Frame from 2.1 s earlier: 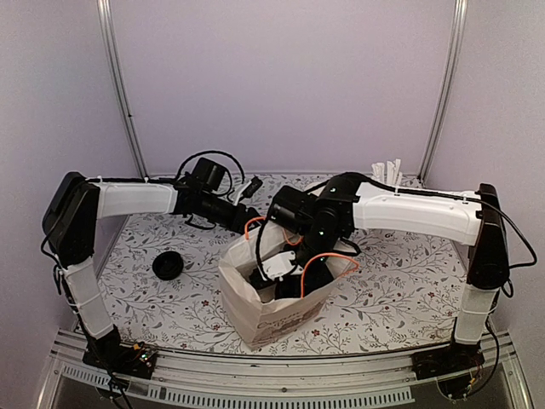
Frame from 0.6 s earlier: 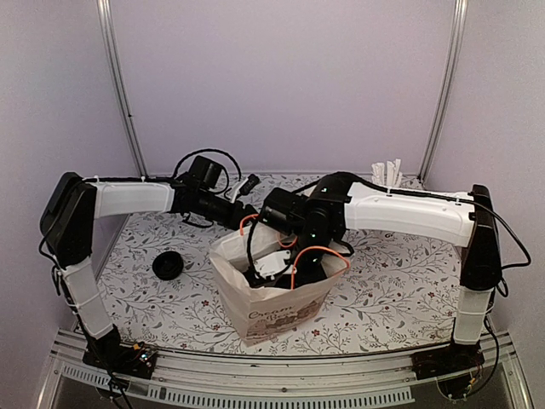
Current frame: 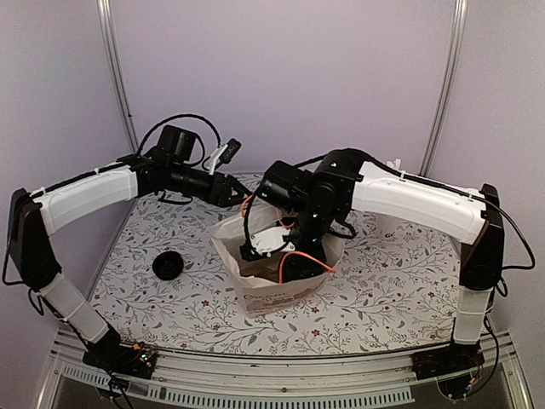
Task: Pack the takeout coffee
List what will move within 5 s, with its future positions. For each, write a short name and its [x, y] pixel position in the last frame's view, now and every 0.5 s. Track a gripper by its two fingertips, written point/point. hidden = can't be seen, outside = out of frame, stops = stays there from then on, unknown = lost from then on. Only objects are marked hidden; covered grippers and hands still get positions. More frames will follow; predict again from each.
paper bag with orange handles: [277, 259] [284, 264] [286, 265] [299, 266] [284, 262] [307, 285] [331, 309] [328, 299] [301, 261] [283, 246] [279, 245]
coffee cup with black lid: [299, 277] [301, 276] [301, 276] hidden hidden hidden [335, 307] [326, 294] [309, 270] hidden hidden
robot's left gripper: [243, 195]/[253, 198] [235, 192]/[246, 196] [254, 209]/[266, 216] [258, 213]/[258, 213] [268, 219]/[268, 219] [267, 211]/[267, 211] [302, 283]/[302, 283] [316, 303]/[317, 303] [277, 241]/[277, 241] [240, 208]/[254, 215] [185, 157]/[215, 167]
robot's right gripper: [294, 285]/[287, 248] [295, 282]/[288, 242] [300, 267]/[292, 223] [320, 226]/[313, 172] [371, 195]/[376, 147] [376, 203]/[382, 159] [382, 206]/[389, 164] [384, 210]/[390, 167] [382, 209]/[388, 168] [398, 171]/[413, 147] [426, 170]/[447, 162]

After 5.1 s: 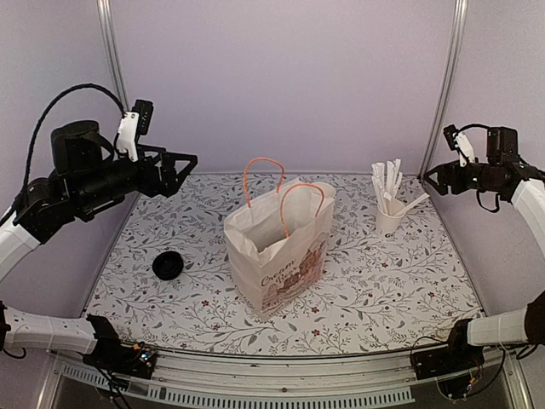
white paper-wrapped straw: [405, 210] [405, 210] [405, 210] [405, 210] [405, 207] [411, 184] [429, 148] [400, 155] [350, 182] [296, 217] hidden
robot's left gripper: [168, 153]/[199, 161] [150, 183]/[177, 187] [157, 183]/[182, 187] [161, 183]/[184, 188] [162, 183]/[185, 188] [163, 183]/[186, 188] [163, 184]/[186, 189] [164, 184]/[187, 190] [162, 184]/[186, 189] [164, 186]/[187, 192] [165, 188]/[188, 195]
robot's right gripper: [425, 176]/[446, 169] [418, 184]/[433, 181] [419, 193]/[428, 192] [421, 194]/[426, 194] [423, 193]/[423, 193] [434, 164]/[434, 164] [458, 133]/[458, 133] [441, 118]/[441, 118] [391, 146]/[391, 146] [311, 183]/[311, 183] [281, 210]/[280, 194]

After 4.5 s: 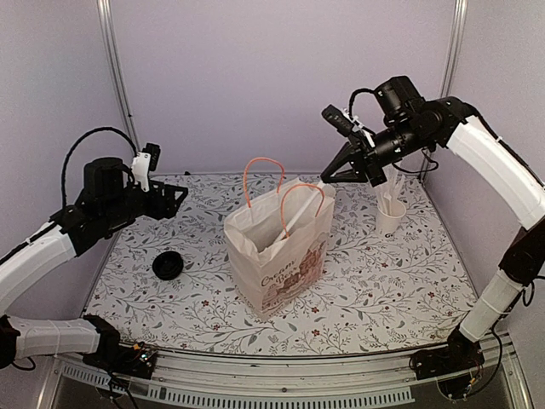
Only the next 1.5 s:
robot's right gripper: [323, 179]/[323, 179] [280, 211]/[279, 196] [348, 158]/[354, 145] [421, 172]/[445, 163]

